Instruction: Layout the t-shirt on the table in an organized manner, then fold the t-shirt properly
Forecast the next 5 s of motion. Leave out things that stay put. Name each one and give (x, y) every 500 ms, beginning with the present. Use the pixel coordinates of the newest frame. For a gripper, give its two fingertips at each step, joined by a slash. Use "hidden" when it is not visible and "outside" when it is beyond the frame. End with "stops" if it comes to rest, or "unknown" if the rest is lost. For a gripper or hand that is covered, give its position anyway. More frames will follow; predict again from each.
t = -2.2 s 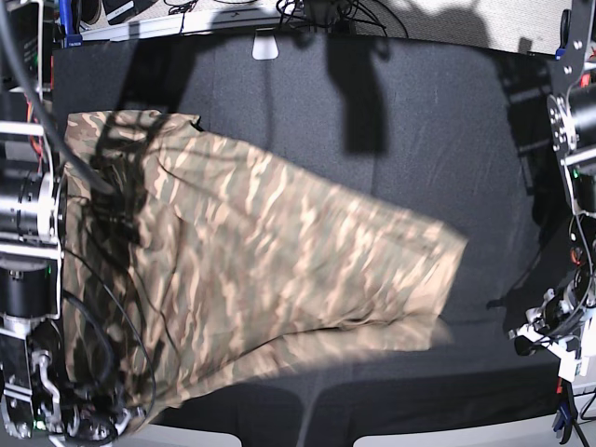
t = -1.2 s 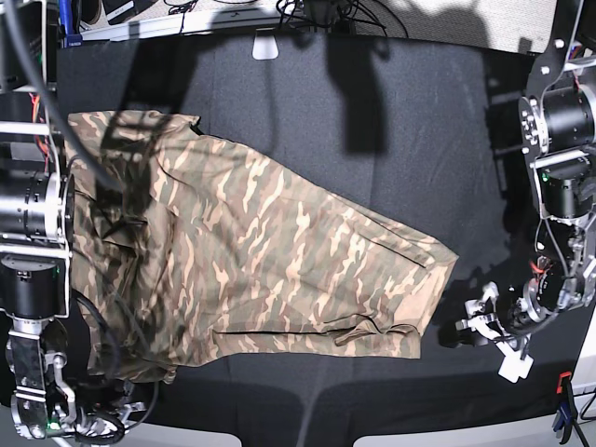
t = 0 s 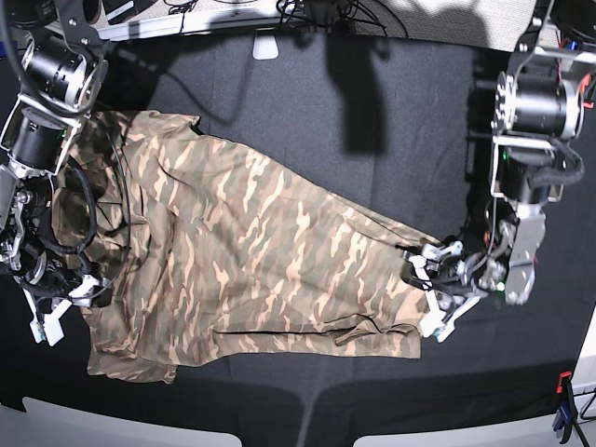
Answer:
camouflage t-shirt: (218, 259) (222, 258) (237, 253) (260, 242) (264, 238) (266, 238) (266, 238) (266, 238) (266, 238) (266, 238) (273, 258)
robot's left gripper: (415, 279)/(403, 273) (444, 291)/(443, 291) (470, 250)/(470, 250) (512, 189)/(512, 189) (504, 189)/(498, 187) (508, 258)/(499, 252) (447, 272)/(439, 264) (424, 185)/(417, 176) (411, 169)/(403, 160) (439, 182)/(426, 169) (430, 182)/(416, 170)
robot's right gripper: (109, 296)/(90, 297) (113, 300)/(94, 300) (113, 299)/(94, 299) (113, 300)/(94, 300) (157, 294)/(140, 296) (149, 332)/(128, 340) (171, 230)/(148, 246) (224, 134)/(208, 159) (218, 109)/(207, 134) (175, 124)/(173, 129) (159, 228)/(159, 228)

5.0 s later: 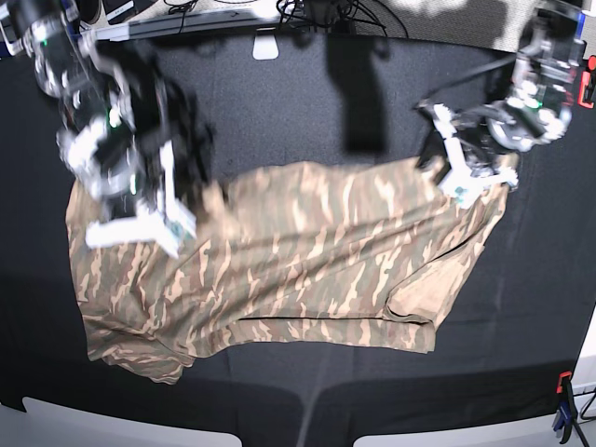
camouflage t-shirt: (273, 258) (280, 273) (278, 275) stops
robot's left gripper: (430, 182)/(416, 170) (442, 210)/(427, 201) (446, 234)/(431, 226) stops
robot's right gripper: (159, 228)/(159, 228) (170, 299)/(169, 299) (127, 307)/(126, 307) (224, 231)/(212, 250) (226, 222)/(219, 244) (242, 232)/(235, 255) (220, 233)/(211, 254) (218, 253)/(207, 272) (227, 264)/(214, 283) (214, 273)/(200, 291) (199, 256)/(186, 273)

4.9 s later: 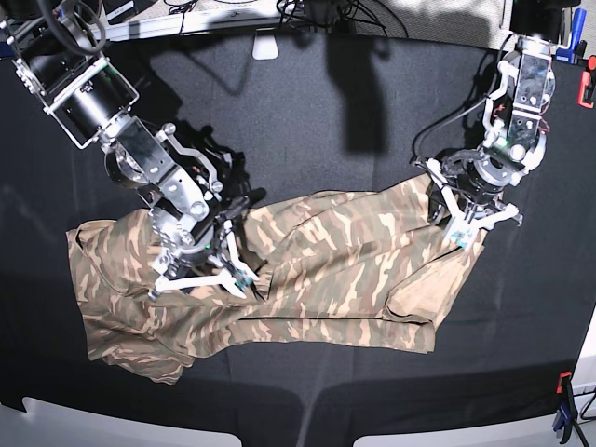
robot's right gripper: (202, 258)/(188, 275) (190, 277)/(189, 277) (196, 320)/(196, 320) (207, 298)/(205, 302) (205, 297)/(202, 301) (192, 297)/(183, 311) (201, 289)/(195, 299) (198, 306)/(192, 315) (199, 296)/(186, 314) (191, 300)/(178, 318) (184, 294)/(174, 306)

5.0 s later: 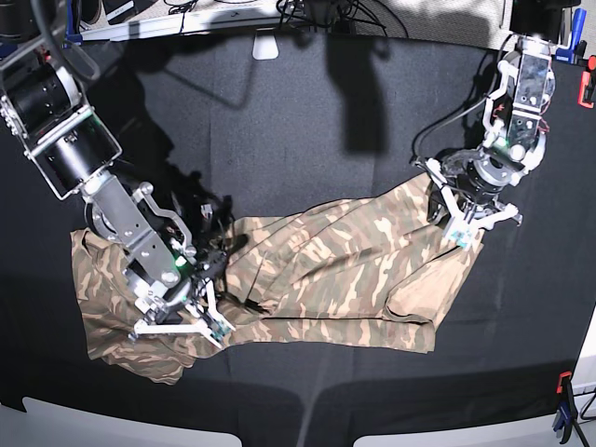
robot's right gripper: (184, 294)/(174, 306) (212, 288)/(203, 301) (183, 337)/(182, 337) (194, 320)/(194, 320) (208, 303)/(200, 314) (190, 326)/(182, 336) (187, 320)/(179, 330) (187, 309)/(177, 327) (176, 307)/(165, 326) (172, 306)/(161, 324) (181, 303)/(173, 315)

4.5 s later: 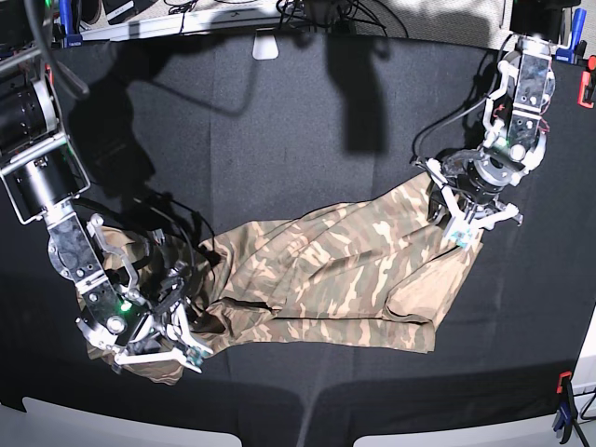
camouflage t-shirt: (277, 282) (277, 282) (277, 282) (277, 282) (277, 281) (267, 268) (270, 270) (275, 273) (279, 273) stops
robot's left gripper: (447, 231)/(431, 223) (447, 231)/(431, 223) (447, 231)/(431, 223) (447, 231)/(431, 223) (446, 231)/(431, 223) (446, 231)/(431, 223) (448, 235)/(433, 226) (436, 262)/(419, 254) (407, 261)/(390, 252) (441, 184)/(423, 170) (448, 169)/(432, 155)
robot's right gripper: (172, 306)/(161, 324) (181, 303)/(173, 315) (203, 317)/(200, 324) (178, 334)/(178, 334) (160, 310)/(160, 310) (139, 169)/(139, 170) (89, 250)/(89, 251) (144, 326)/(144, 326) (165, 370)/(164, 370) (131, 368)/(130, 369) (124, 366)/(124, 366)

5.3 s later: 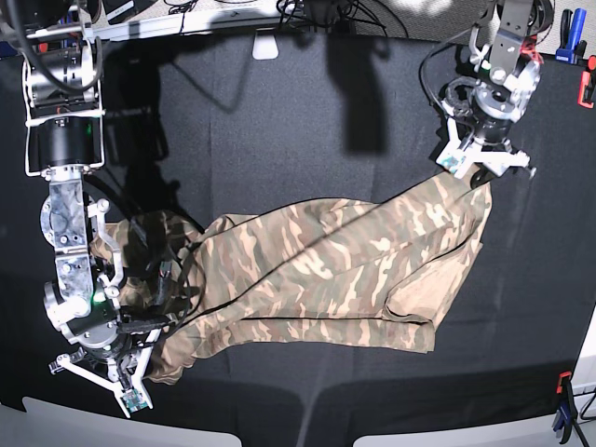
camouflage t-shirt: (280, 277) (278, 278) (270, 281) (263, 283) (262, 284) (264, 283) (266, 282) (267, 282) (267, 282) (269, 281) (275, 280)
robot's left gripper: (474, 184)/(458, 171) (476, 242)/(476, 242) (465, 290)/(465, 290) (473, 305)/(473, 305) (481, 311)/(468, 304) (465, 293)/(450, 286) (477, 304)/(462, 305) (459, 304)/(448, 310) (462, 308)/(461, 308) (444, 296)/(444, 296) (513, 264)/(513, 264)
robot's right gripper: (127, 366)/(127, 367) (127, 367)/(127, 367) (130, 363)/(129, 363) (103, 361)/(102, 361) (93, 346)/(93, 346) (105, 343)/(105, 344) (105, 343)/(104, 343) (112, 342)/(111, 342) stops

